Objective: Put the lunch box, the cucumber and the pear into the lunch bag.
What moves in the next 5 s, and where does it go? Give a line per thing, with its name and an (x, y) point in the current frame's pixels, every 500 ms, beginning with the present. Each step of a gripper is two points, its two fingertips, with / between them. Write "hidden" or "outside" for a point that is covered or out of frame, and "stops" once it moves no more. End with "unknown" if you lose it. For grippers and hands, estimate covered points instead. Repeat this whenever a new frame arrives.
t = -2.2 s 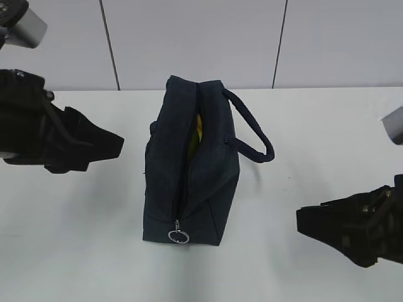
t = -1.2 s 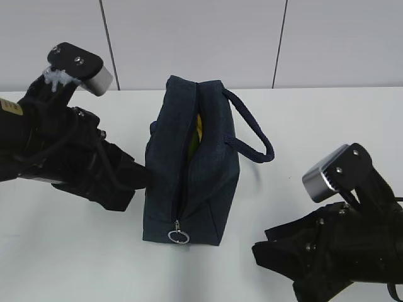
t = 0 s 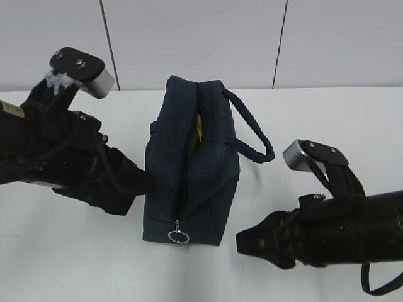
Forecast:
robot's left gripper: (141, 176)/(153, 184) (141, 171)/(154, 179) (141, 172)/(154, 179) (141, 171)/(154, 179) (143, 167)/(156, 174) (143, 166)/(156, 173) (143, 166)/(156, 173) (140, 166)/(153, 174) (135, 166)/(148, 175) (134, 169)/(154, 186) (143, 158)/(165, 171)
robot's right gripper: (236, 246)/(251, 243) (248, 205)/(261, 198) (364, 209)/(379, 197) (304, 166)/(318, 155) (311, 216)/(325, 207) (315, 245)/(328, 236) (300, 210)/(313, 203) (297, 211)/(311, 203) (275, 217)/(290, 207) (247, 222)/(261, 210) (240, 229)/(250, 217)

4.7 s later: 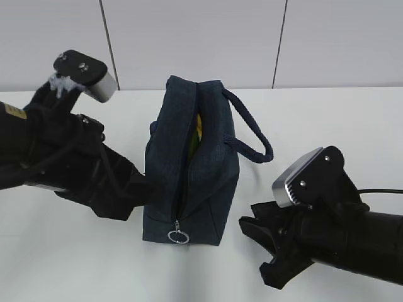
robot's left gripper: (140, 177)/(160, 192) (145, 158)/(167, 170) (157, 162)/(167, 167) (162, 165)/(162, 166) (163, 165)/(163, 165) (163, 165)/(163, 165) (163, 165)/(163, 165) (164, 164)/(164, 165) stops
robot's right gripper: (242, 227)/(254, 214) (238, 228)/(249, 215) (238, 228)/(248, 215) (224, 243)/(232, 226) (207, 258)/(215, 241) (193, 247)/(201, 232) (186, 250)/(193, 234) (183, 243)/(191, 228) (179, 242)/(186, 227) (178, 255)/(185, 239) (174, 251)/(181, 235)

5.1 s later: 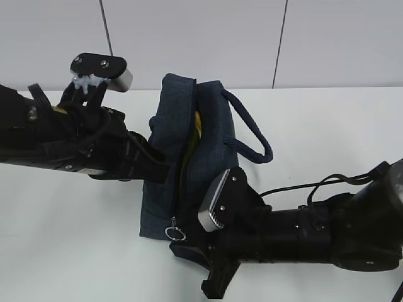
robot's right gripper: (173, 248)/(180, 233) (173, 248)/(180, 233) (175, 243)/(178, 236) (173, 238)/(176, 232) (173, 242)/(173, 242) (166, 247)/(166, 247) (164, 231)/(164, 231) (165, 216)/(165, 216) (169, 198)/(169, 198) (176, 181)/(176, 181) (183, 165)/(183, 165)

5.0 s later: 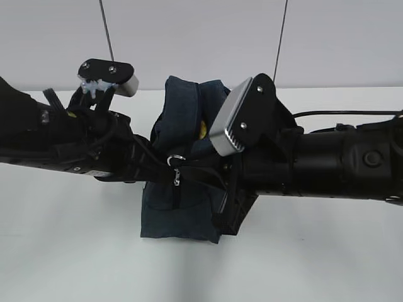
dark blue lunch bag: (191, 161) (192, 155) (193, 154) (193, 154) (191, 155) (190, 157) (190, 160) (190, 162) (189, 165) (188, 173) (189, 178)
robot's left gripper: (168, 166)/(168, 166) (168, 163)/(168, 163) (170, 161)/(170, 161) (165, 151)/(168, 152) (158, 175)/(179, 184) (155, 175)/(174, 185) (157, 174)/(171, 182) (164, 173)/(166, 174) (163, 186)/(163, 186) (161, 201)/(161, 202) (161, 216)/(161, 216)
robot's right gripper: (183, 163)/(183, 163) (186, 139)/(186, 139) (194, 139)/(194, 139) (187, 149)/(187, 149) (181, 159)/(181, 159) (183, 144)/(183, 144) (182, 142)/(182, 142) (181, 144)/(181, 144) (181, 144)/(181, 144) (187, 136)/(187, 136) (190, 111)/(190, 111)

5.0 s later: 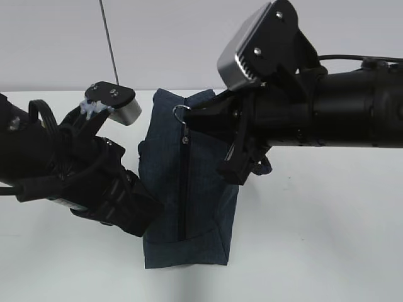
dark blue lunch bag: (189, 177) (189, 179) (189, 180) (191, 179) (194, 180) (197, 180) (197, 180) (196, 180) (195, 179) stops
robot's left gripper: (161, 216)/(161, 216) (159, 220)/(160, 221) (159, 223)/(159, 223) (159, 224)/(159, 224) (158, 224)/(158, 224) (157, 223)/(158, 223) (158, 220)/(158, 220) (156, 215)/(162, 221) (154, 150)/(177, 162) (164, 88)/(188, 93) (174, 65)/(193, 64)
robot's right gripper: (191, 112)/(191, 112) (182, 102)/(182, 102) (187, 93)/(187, 93) (199, 76)/(199, 76) (207, 77)/(207, 77) (215, 82)/(215, 82) (223, 85)/(223, 85) (217, 90)/(217, 90) (214, 77)/(214, 77) stops

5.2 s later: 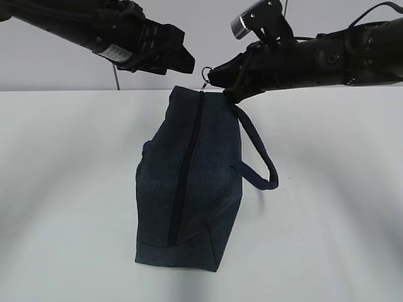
dark blue lunch bag: (193, 179) (192, 179) (188, 178) (184, 178) (184, 179) (183, 180) (184, 180) (185, 182) stops
robot's left gripper: (176, 71)/(194, 69) (173, 94)/(190, 93) (179, 100)/(188, 99) (183, 101)/(184, 101) (184, 102)/(184, 102) (185, 103)/(185, 103) (186, 102)/(187, 103) (192, 103)/(192, 104) (193, 104)/(194, 104) (198, 102)/(198, 102) (196, 94)/(196, 94)
robot's right gripper: (214, 77)/(214, 77) (214, 77)/(214, 77) (214, 78)/(214, 78) (214, 78)/(214, 78) (217, 77)/(217, 77) (216, 78)/(216, 78) (218, 81)/(218, 81) (222, 92)/(222, 92) (229, 89)/(229, 89) (232, 101)/(232, 101) (237, 100)/(237, 100)

